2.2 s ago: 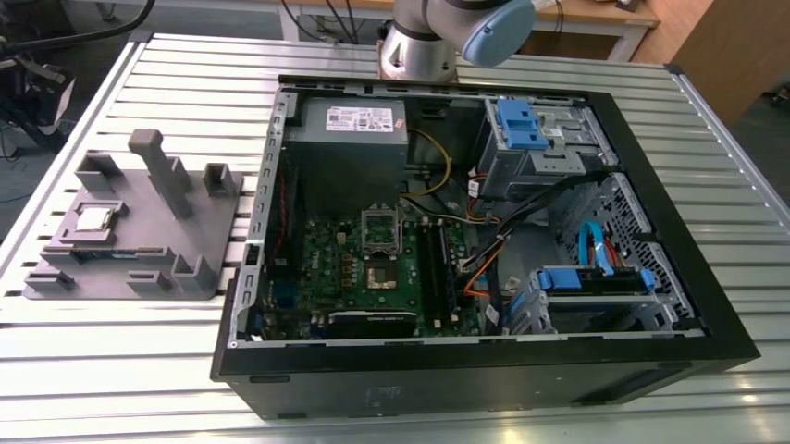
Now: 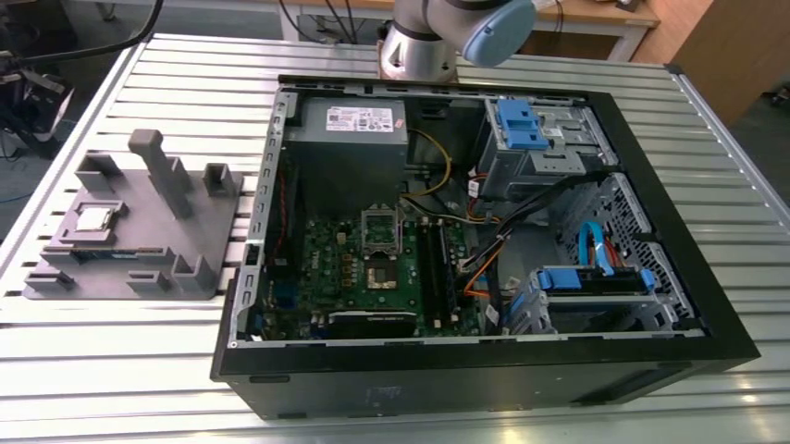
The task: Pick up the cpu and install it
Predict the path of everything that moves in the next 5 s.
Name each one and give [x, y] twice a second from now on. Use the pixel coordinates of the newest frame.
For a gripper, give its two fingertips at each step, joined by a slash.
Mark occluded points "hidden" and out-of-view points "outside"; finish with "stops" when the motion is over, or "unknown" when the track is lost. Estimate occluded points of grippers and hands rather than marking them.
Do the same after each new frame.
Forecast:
gripper: [59, 164]/[59, 164] [62, 171]/[62, 171] [65, 178]/[65, 178] [69, 184]/[69, 184] [73, 189]/[72, 189] [76, 194]/[76, 194] [78, 197]/[78, 196] [78, 197]/[78, 197] [79, 199]/[78, 199] [81, 203]/[81, 203] [83, 206]/[83, 206]

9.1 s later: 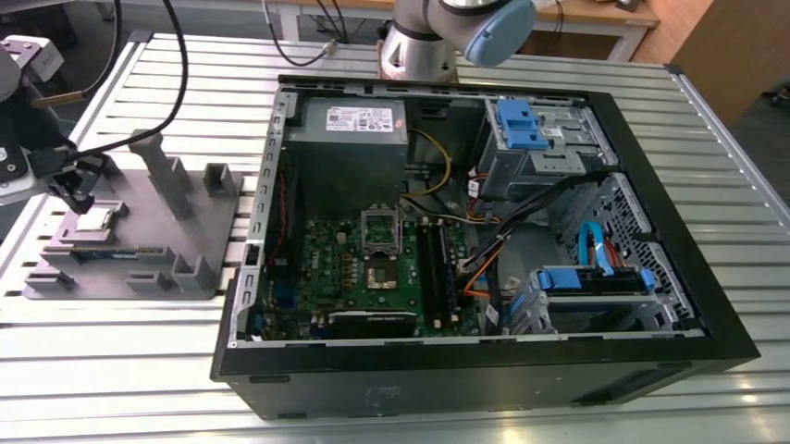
gripper: [90, 218]/[90, 218] [91, 219]/[90, 219] [91, 219]/[90, 219] [91, 219]/[90, 219] [91, 219]/[90, 219] [91, 220]/[91, 220] [91, 220]/[91, 220] [92, 220]/[91, 220] [99, 220]/[83, 219] [106, 220]/[76, 218] [106, 220]/[75, 218]

